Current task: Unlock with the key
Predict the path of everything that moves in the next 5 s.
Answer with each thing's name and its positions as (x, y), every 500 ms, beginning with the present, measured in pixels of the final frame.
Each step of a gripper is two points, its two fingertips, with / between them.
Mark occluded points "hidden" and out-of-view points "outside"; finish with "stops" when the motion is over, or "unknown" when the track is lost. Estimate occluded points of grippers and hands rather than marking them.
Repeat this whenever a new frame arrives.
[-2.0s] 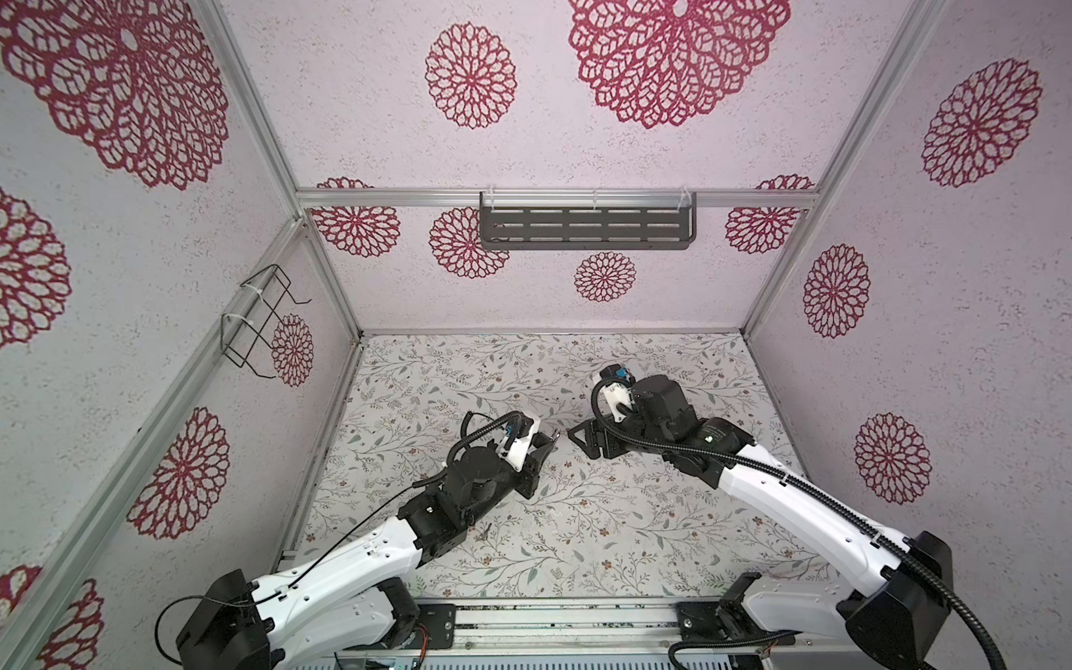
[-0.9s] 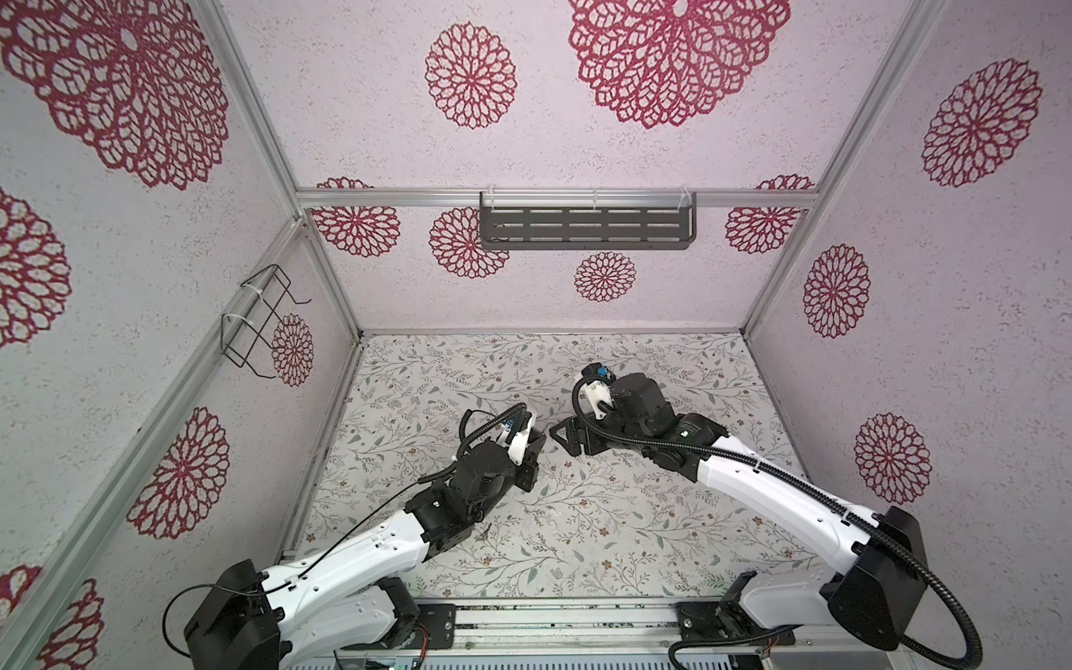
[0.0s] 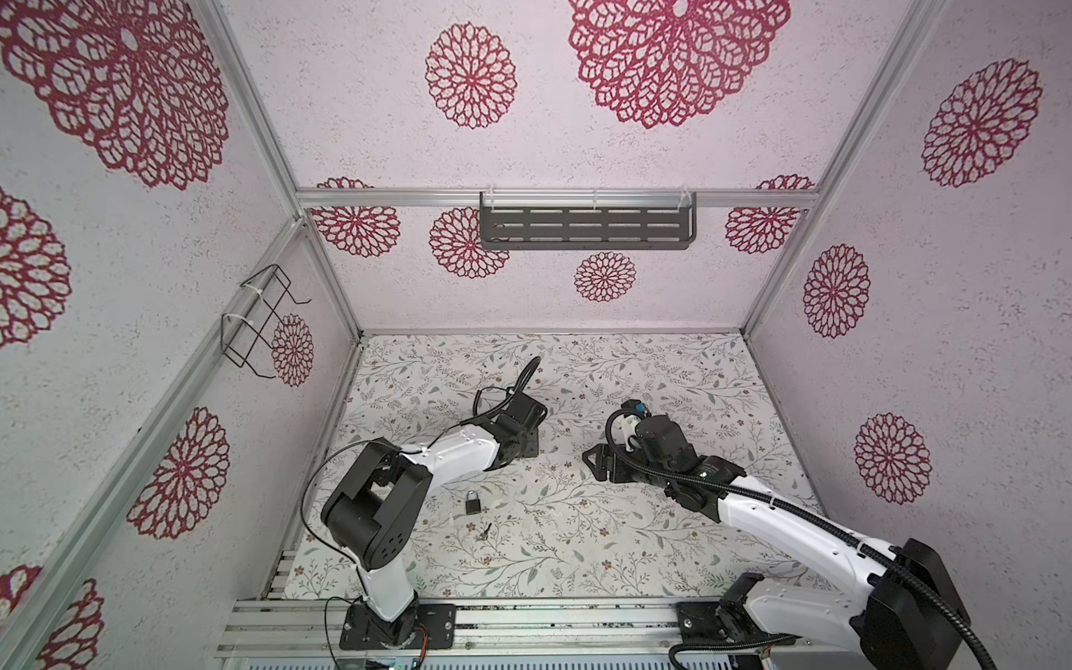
robot's left gripper: (513, 440)/(526, 440) (512, 442)/(525, 442) (505, 445)/(525, 443) (482, 433)/(509, 426) (447, 453)/(475, 442) (421, 472)/(450, 457) (413, 477)/(441, 460) (419, 476)/(446, 459) stops
robot's right gripper: (584, 457)/(614, 456) (585, 454)/(615, 454) (585, 453)/(615, 453) (568, 461)/(598, 457) (506, 506)/(537, 491) (473, 533)/(503, 510) (472, 535)/(502, 511) (486, 539)/(515, 512) (503, 540)/(531, 515) (490, 536)/(510, 519) (492, 539)/(505, 528)

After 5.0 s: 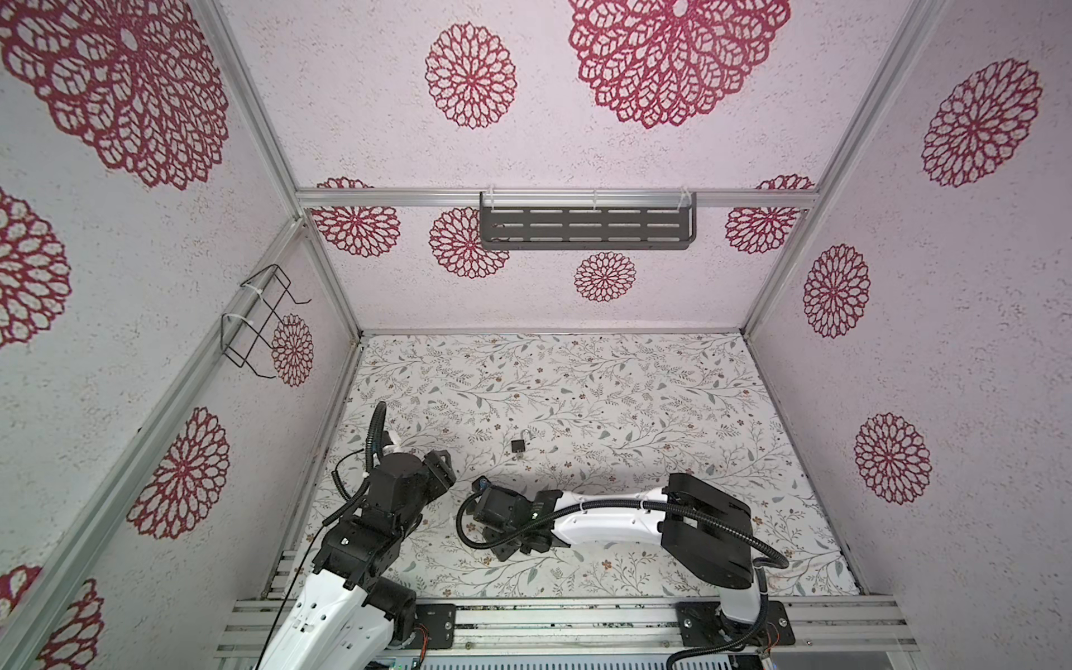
robot's left gripper: (422, 473)/(448, 455) (422, 473)/(448, 455) (422, 473)/(449, 455) (424, 472)/(450, 453) (431, 468)/(456, 450) (462, 454)/(482, 440) (507, 449)/(524, 444) (530, 447)/(545, 445) (537, 450)/(547, 449) stops
robot's right gripper: (492, 539)/(505, 528) (491, 538)/(500, 530) (497, 535)/(503, 530) (500, 531)/(502, 530) (521, 522)/(522, 521) (529, 501)/(530, 500) (539, 488)/(540, 487) (542, 476)/(542, 475) (535, 470)/(536, 469) (534, 471)/(535, 470) (530, 474)/(540, 462)

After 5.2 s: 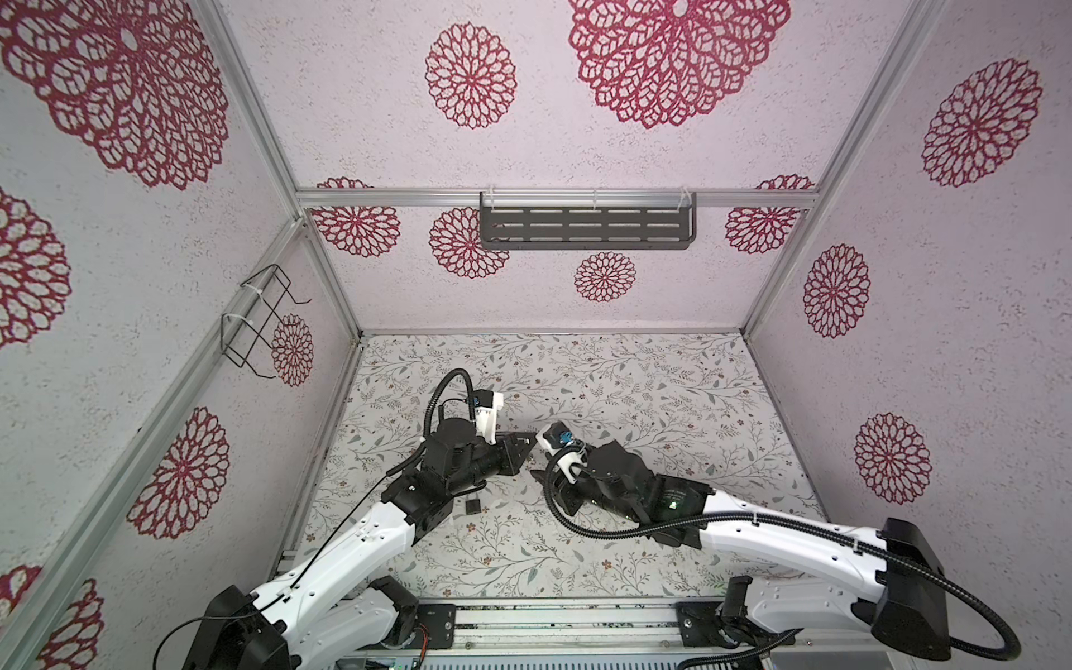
small key: hidden (539, 451) (536, 434) (534, 432) (533, 430) (533, 428) (533, 427) (537, 429) (540, 448) (541, 481) (538, 487)
robot's left gripper: (536, 438)/(538, 438) (540, 413)/(541, 414) (543, 412)/(544, 412) (545, 410)/(545, 411) (545, 409)/(546, 410) (545, 409)/(546, 410) (544, 408)/(545, 409) (530, 404)/(543, 411) (487, 435)/(512, 431) (460, 496)/(489, 488) (460, 513)/(485, 507)
robot's right gripper: (532, 473)/(546, 457) (543, 453)/(551, 445) (541, 437)/(544, 433) (535, 437)/(537, 434) (536, 434)/(537, 431) (536, 430)/(537, 428) (536, 429)/(536, 429) (541, 428)/(541, 428) (550, 452)/(550, 452) (546, 486)/(546, 485) (543, 493)/(543, 493)

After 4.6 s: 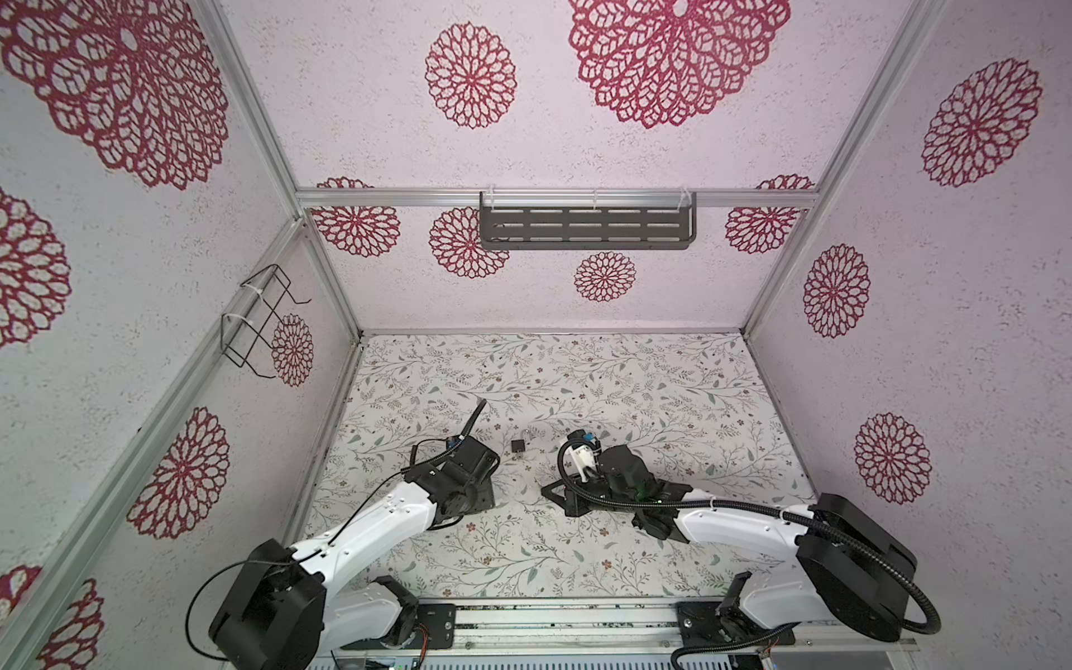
small key: (538, 486) (538, 487) (538, 487) (538, 487) (537, 483) (527, 482) (513, 480) (505, 479) stops
robot's left gripper: (458, 502)/(487, 495) (461, 514)/(485, 508) (467, 508)/(485, 504) (470, 506)/(485, 503) (474, 499)/(488, 494) (487, 467)/(500, 460) (494, 462)/(507, 454) stops
robot's right gripper: (544, 491)/(544, 491) (543, 493)/(543, 493) (544, 493)/(544, 493) (544, 493)/(544, 493) (544, 492)/(545, 492) (531, 490)/(531, 490) (517, 492)/(518, 491) (508, 482)/(508, 482) stops

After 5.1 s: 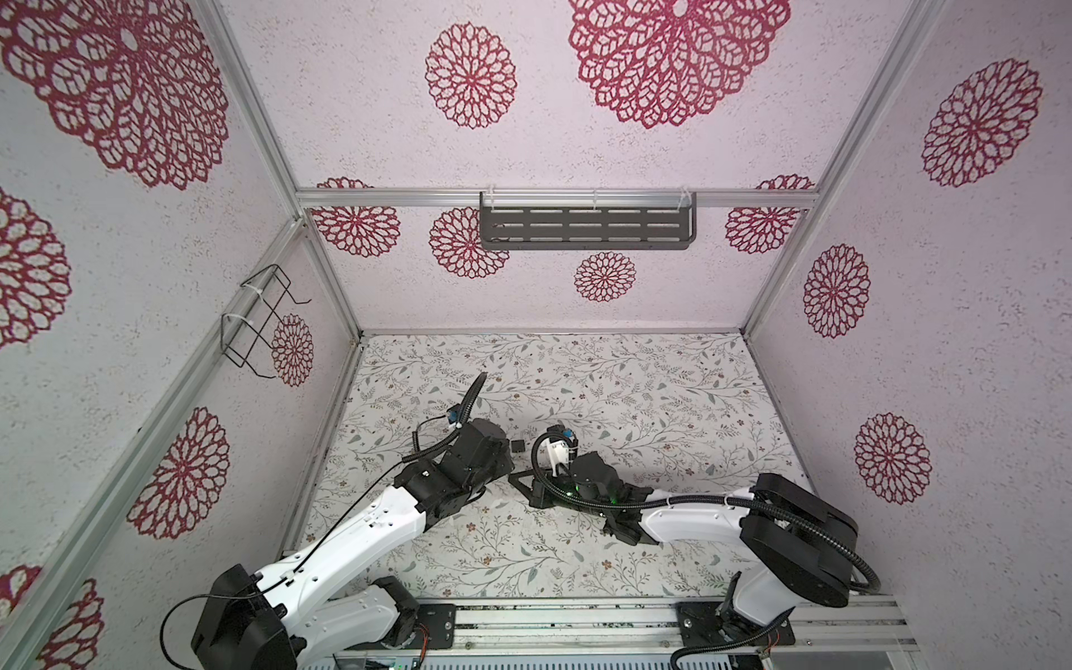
small key: (506, 474) hidden hidden hidden hidden hidden hidden hidden (514, 439) (516, 430) (516, 424)
robot's left gripper: (494, 456)/(507, 449) (495, 457)/(508, 450) (498, 456)/(511, 450) (498, 453)/(511, 446) (493, 452)/(507, 445) (495, 452)/(508, 445) (501, 445)/(514, 438) (503, 444)/(516, 438) (504, 437)/(516, 430) (508, 424)/(518, 418) (511, 414)/(520, 409)
robot's right gripper: (511, 477)/(511, 477) (510, 475)/(511, 475) (510, 468)/(511, 468) (510, 462)/(510, 462) (507, 465)/(511, 465) (508, 465)/(508, 465) (514, 457)/(514, 457) (512, 455)/(515, 455) (512, 449)/(513, 449) (513, 437)/(514, 437) (515, 429)/(516, 429)

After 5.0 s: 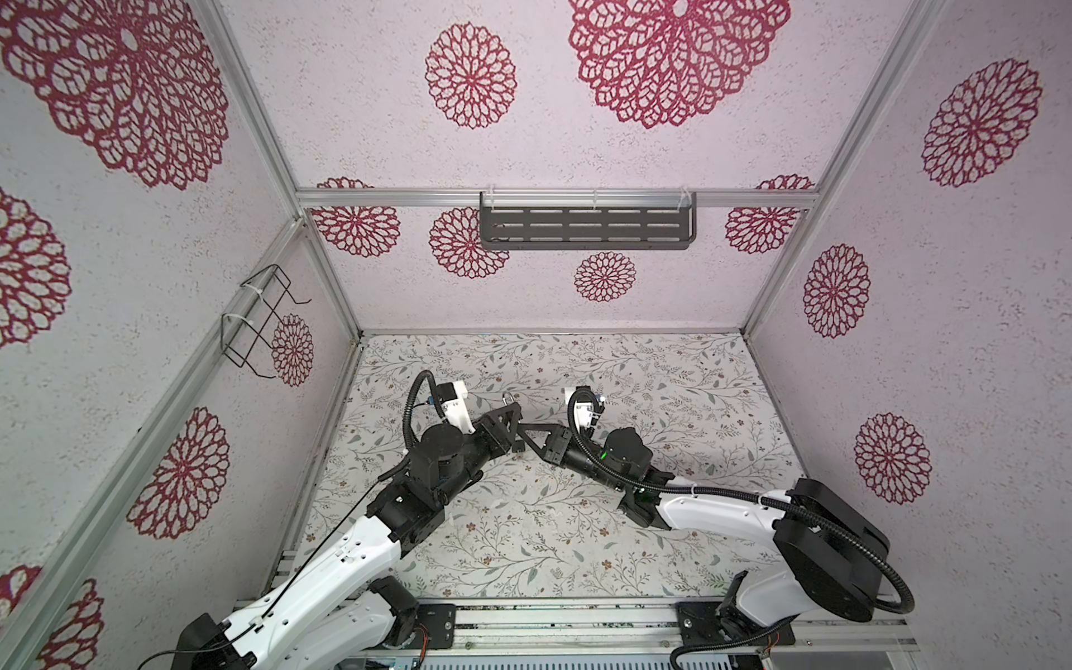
small black padlock: (511, 407) (505, 414) (499, 420) (523, 456) (534, 459) stops
robot's left gripper: (511, 414)/(520, 409) (511, 418)/(522, 414) (492, 426)/(506, 425) (513, 456)/(527, 459) (527, 459)/(540, 464) stops
robot's right gripper: (515, 429)/(516, 429) (512, 438)/(517, 438) (525, 439)/(537, 437) (543, 445)/(563, 440) (537, 431)/(563, 422) (530, 433)/(557, 423) (529, 433)/(556, 422) (530, 430)/(560, 419) (536, 431)/(564, 418) (542, 443)/(568, 428) (542, 431)/(569, 416)

